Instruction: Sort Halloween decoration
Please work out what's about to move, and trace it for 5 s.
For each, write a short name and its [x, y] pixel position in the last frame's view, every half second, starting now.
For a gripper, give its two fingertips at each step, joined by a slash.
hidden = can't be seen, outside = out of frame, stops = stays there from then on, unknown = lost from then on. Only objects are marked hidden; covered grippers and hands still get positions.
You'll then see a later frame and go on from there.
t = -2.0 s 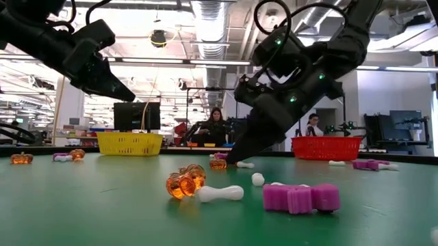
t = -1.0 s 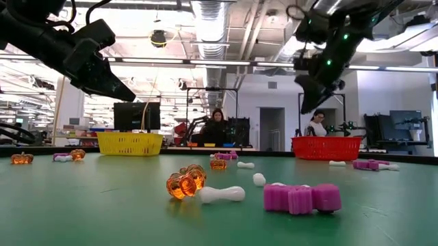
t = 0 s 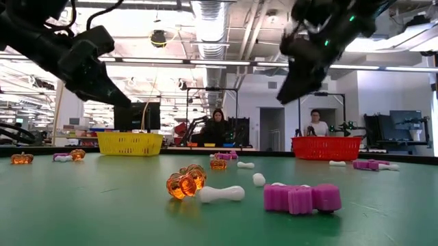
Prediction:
robot's left gripper: [130, 104]/[130, 103] [80, 119]/[80, 117] [32, 150]/[28, 151] [19, 161]/[12, 165] [31, 154]/[31, 154] outside outside outside outside outside [170, 23]/[163, 17]
robot's right gripper: [276, 97]/[279, 103] [289, 41]/[277, 50] [295, 64]/[282, 70] [295, 64]/[282, 70] [294, 63]/[281, 69] [291, 55]/[279, 63] [288, 56]/[277, 64] [286, 51]/[275, 60] [313, 44]/[296, 64] outside/[395, 39] outside

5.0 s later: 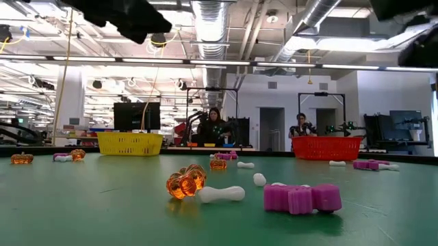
robot's left gripper: [170, 23]/[163, 17] [168, 21]/[161, 15] [167, 32]/[161, 28] [141, 35]/[138, 30] [138, 32]/[136, 28] [134, 54]/[134, 53] [116, 67]/[115, 66] stops
robot's right gripper: outside outside outside outside [223, 46]/[223, 46] [3, 18]/[4, 18] outside outside outside/[11, 53] [319, 25]/[306, 40] [360, 86]/[358, 91]

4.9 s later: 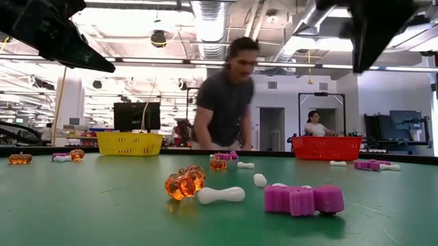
purple candy toy: [366, 165] [367, 165] [367, 165] [349, 165] [321, 164] [318, 165] [318, 165] [298, 164] [272, 162] [247, 161] [247, 161]
white toy bone: [388, 167] [402, 167] [416, 167] [422, 167] stops
white toy bone: [246, 165] [246, 165] [246, 165] [246, 165] [246, 165] [246, 165] [246, 165] [243, 165] [240, 165] [237, 165] [236, 165]
white toy bone: hidden hidden hidden hidden [355, 162] [342, 161] stops
robot's right gripper: [364, 72]/[358, 77] [352, 133]/[359, 135] [369, 175]/[375, 171] [362, 172]/[365, 170] [283, 126]/[283, 126] [284, 119]/[287, 122] [305, 167]/[312, 165] [321, 169]/[327, 165] [320, 168]/[322, 167] [247, 131]/[249, 132] [240, 131]/[242, 132]

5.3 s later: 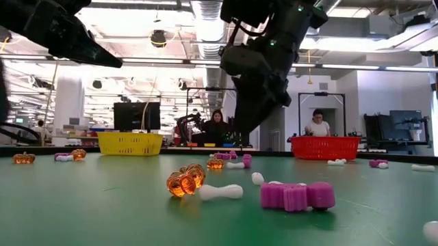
purple candy toy: [247, 161] [247, 161] [247, 161] [247, 161] [247, 161] [247, 161] [247, 161] [247, 161] [237, 153] [178, 102] [147, 115]
robot's left gripper: [123, 62]/[122, 61] [174, 37]/[173, 32] [238, 102]/[243, 100] [241, 118]/[250, 114] [236, 125]/[253, 118] [243, 152]/[261, 148] [238, 155]/[256, 151] [242, 171]/[259, 169] [246, 163]/[248, 163] [181, 93]/[182, 94] [144, 118]/[144, 118]
robot's right gripper: [236, 130]/[244, 134] [301, 120]/[307, 114] [330, 103]/[336, 101] [346, 95]/[348, 97] [338, 101]/[342, 100] [332, 106]/[337, 105] [331, 105]/[337, 105] [331, 105]/[336, 105] [332, 106]/[337, 107] stops

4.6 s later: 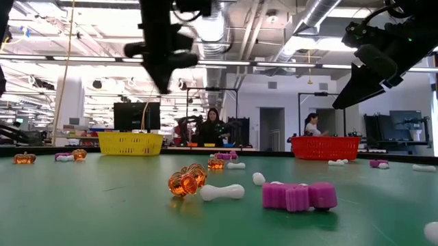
purple candy toy: [164, 90] [143, 121] hidden hidden hidden hidden hidden hidden hidden hidden hidden
robot's left gripper: [165, 93]/[166, 94] [141, 123]/[142, 124] [138, 124]/[143, 125] [108, 97]/[113, 100] [71, 120]/[72, 119] [32, 148]/[29, 149] [27, 154]/[22, 157] [11, 164]/[5, 168] [43, 143]/[37, 144] [28, 144]/[22, 145] [13, 163]/[6, 165]
robot's right gripper: [332, 107]/[337, 107] [335, 109]/[339, 109] [335, 109]/[339, 109] [337, 111]/[339, 112] [339, 127]/[341, 124] [327, 119]/[327, 117] stops

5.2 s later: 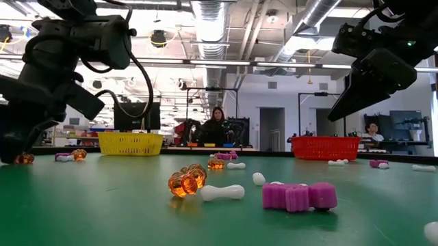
translucent orange pumpkin: [23, 159] [24, 159] [25, 159] [25, 159] [33, 155] [83, 143] [183, 126] [282, 110] hidden hidden hidden
robot's left gripper: [11, 161]/[2, 162] [19, 157]/[12, 158] [26, 158]/[20, 159] [18, 166]/[12, 168] [21, 162]/[18, 163] [76, 145]/[75, 142] [205, 117]/[207, 113] [297, 104]/[301, 102] [306, 129]/[312, 127] [287, 110]/[295, 106] [222, 74]/[222, 73]
robot's right gripper: [328, 119]/[327, 118] [328, 119]/[327, 118] [328, 119]/[327, 118] [327, 118]/[326, 117] [327, 117]/[326, 117] [327, 118]/[326, 117] [336, 124]/[333, 123] [344, 115]/[343, 116] [342, 108]/[340, 112] [354, 112]/[350, 116] [372, 113]/[370, 116]

